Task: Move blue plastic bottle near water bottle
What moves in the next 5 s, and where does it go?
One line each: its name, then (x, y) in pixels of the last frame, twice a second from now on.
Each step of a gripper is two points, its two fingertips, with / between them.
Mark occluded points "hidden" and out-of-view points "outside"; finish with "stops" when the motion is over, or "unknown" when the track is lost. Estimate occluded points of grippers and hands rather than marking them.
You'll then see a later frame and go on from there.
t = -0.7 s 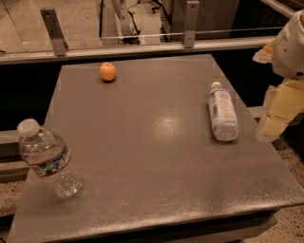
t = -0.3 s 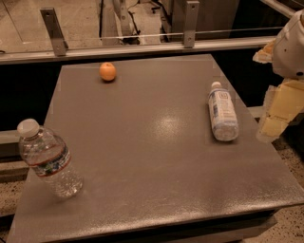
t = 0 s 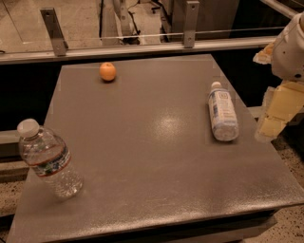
blue-labeled plastic bottle: (223, 113) (223, 113) (223, 113) (224, 112) (225, 109) (227, 106) (230, 94) (234, 82) (224, 82) (203, 86) (169, 103)
robot gripper with yellow fingers: (262, 138)/(256, 59) (244, 140)/(255, 76) (224, 133)/(244, 83) (210, 126)/(233, 87) (213, 123)/(231, 94) (215, 120)/(228, 101) (222, 108)/(232, 93) (228, 98)/(236, 82) (219, 98)/(228, 83) (200, 105)/(209, 89) (171, 124)/(181, 105)

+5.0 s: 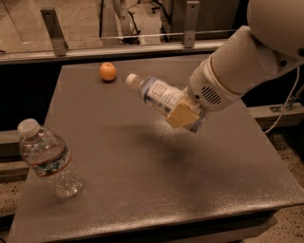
blue-labeled plastic bottle: (169, 103) (146, 117) (122, 131) (114, 136) (109, 141) (106, 148) (105, 153) (106, 157) (109, 160) stops
robot gripper with yellow fingers: (171, 124)/(181, 105) (149, 139)/(158, 119) (126, 153)/(135, 133) (117, 158)/(127, 137) (113, 162)/(123, 141) (109, 168)/(120, 144) (104, 177)/(121, 138) (102, 182)/(124, 130) (105, 178)/(130, 122) (133, 142)/(153, 100) (163, 101)/(180, 66)

